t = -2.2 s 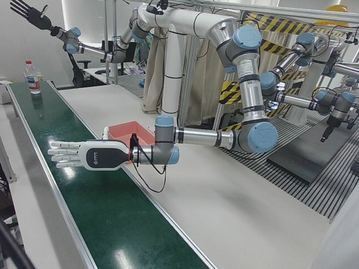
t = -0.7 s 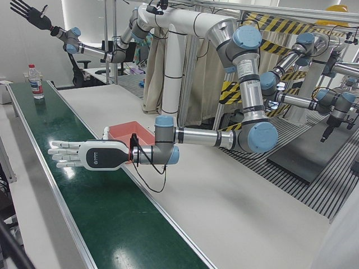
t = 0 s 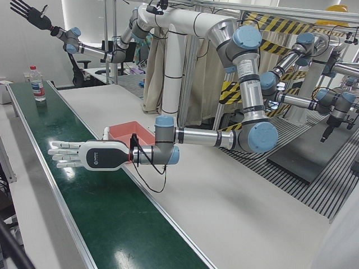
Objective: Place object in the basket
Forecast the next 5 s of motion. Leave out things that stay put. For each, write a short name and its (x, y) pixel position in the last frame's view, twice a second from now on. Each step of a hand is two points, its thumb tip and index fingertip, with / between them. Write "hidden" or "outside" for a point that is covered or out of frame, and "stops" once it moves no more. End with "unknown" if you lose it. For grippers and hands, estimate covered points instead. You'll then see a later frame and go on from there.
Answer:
clear water bottle with red cap: (37, 84) (38, 86) (40, 87) (41, 89) (42, 91) (43, 92) (45, 94) (46, 96) (47, 98) (49, 100) (50, 102)

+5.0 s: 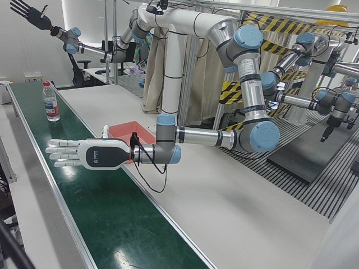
clear water bottle with red cap: (50, 102) (52, 104) (54, 107) (55, 109) (57, 111) (59, 114) (61, 117) (63, 120) (65, 123) (67, 125) (67, 127)
right robot hand (white): (107, 126)/(49, 142) (107, 126)/(48, 141) (107, 126)/(49, 141) (107, 126)/(49, 142) (103, 123)/(48, 138) (100, 120)/(47, 134) (96, 117)/(45, 130) (95, 117)/(45, 129) (94, 117)/(44, 127) (91, 117)/(44, 126) (85, 119)/(48, 125)

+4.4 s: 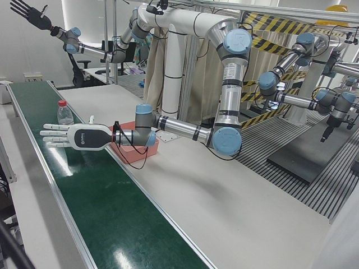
clear water bottle with red cap: (67, 125) (67, 126) (67, 128) (68, 128) (73, 117) (87, 111) (103, 107) (120, 103) (125, 111) (128, 121) (125, 134)
right robot hand (white): (93, 117)/(43, 126) (86, 118)/(47, 125) (80, 120)/(50, 124) (75, 121)/(54, 122) (79, 108)/(59, 109) (94, 103)/(74, 104) (109, 99)/(91, 101) (125, 95)/(108, 97) (129, 88)/(106, 97) (130, 83)/(103, 97) (132, 81)/(103, 96)

